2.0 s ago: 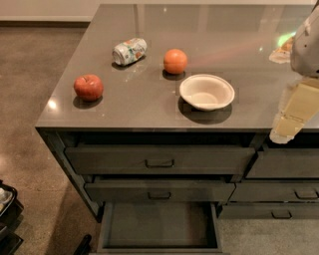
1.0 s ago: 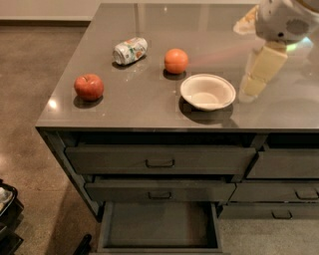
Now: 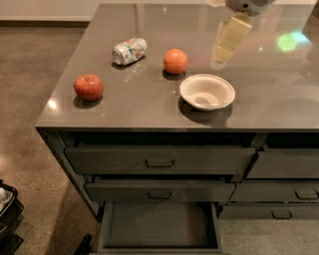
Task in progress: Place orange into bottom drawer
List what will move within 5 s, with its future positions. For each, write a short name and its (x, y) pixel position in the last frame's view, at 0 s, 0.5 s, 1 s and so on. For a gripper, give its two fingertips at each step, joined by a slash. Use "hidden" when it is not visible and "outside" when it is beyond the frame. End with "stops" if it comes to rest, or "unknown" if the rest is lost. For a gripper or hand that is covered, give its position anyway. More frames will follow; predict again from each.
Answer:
orange: (175, 62) (175, 62) (175, 62) (175, 62) (175, 62) (175, 62) (175, 61) (173, 57) (173, 56) (172, 57) (169, 54)
robot gripper: (216, 66)/(210, 2) (211, 63)/(211, 7) (203, 61)/(207, 12) (197, 67)/(204, 24) (189, 71)/(196, 33) (180, 74)/(187, 39) (173, 74)/(180, 44) (172, 70)/(177, 47) (171, 69)/(175, 48) (171, 69)/(175, 48) (169, 66)/(172, 44)

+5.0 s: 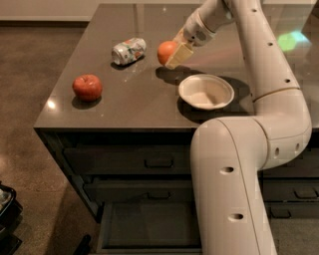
orange: (169, 54) (173, 45) (171, 42) (167, 45) (162, 48) (175, 36) (191, 26) (189, 44) (186, 43) (186, 51) (198, 100)
robot gripper: (169, 66)/(172, 44) (172, 58)/(175, 35) (170, 54)/(173, 33) (166, 57)/(169, 36) (161, 59)/(164, 38) (171, 50)/(176, 27) (185, 43)/(191, 18) (183, 59)/(190, 36) (179, 60)/(186, 36) (175, 68)/(184, 43) (186, 116)/(196, 92)

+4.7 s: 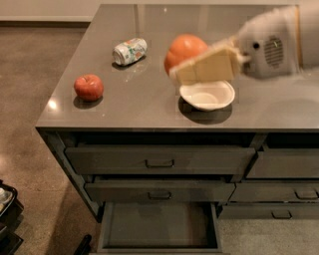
orange: (187, 59) (203, 120) (206, 150) (206, 167) (210, 190) (203, 199) (197, 208) (197, 209) (196, 213) (190, 215) (189, 216)
robot gripper: (175, 76)/(185, 51) (192, 136)/(202, 113) (196, 164)/(205, 144) (196, 179)/(205, 162) (199, 200)/(209, 186) (194, 207)/(203, 196) (189, 214)/(197, 206) (189, 215)/(197, 207) (189, 218)/(196, 212) (183, 220)/(190, 214) (181, 220)/(189, 214)

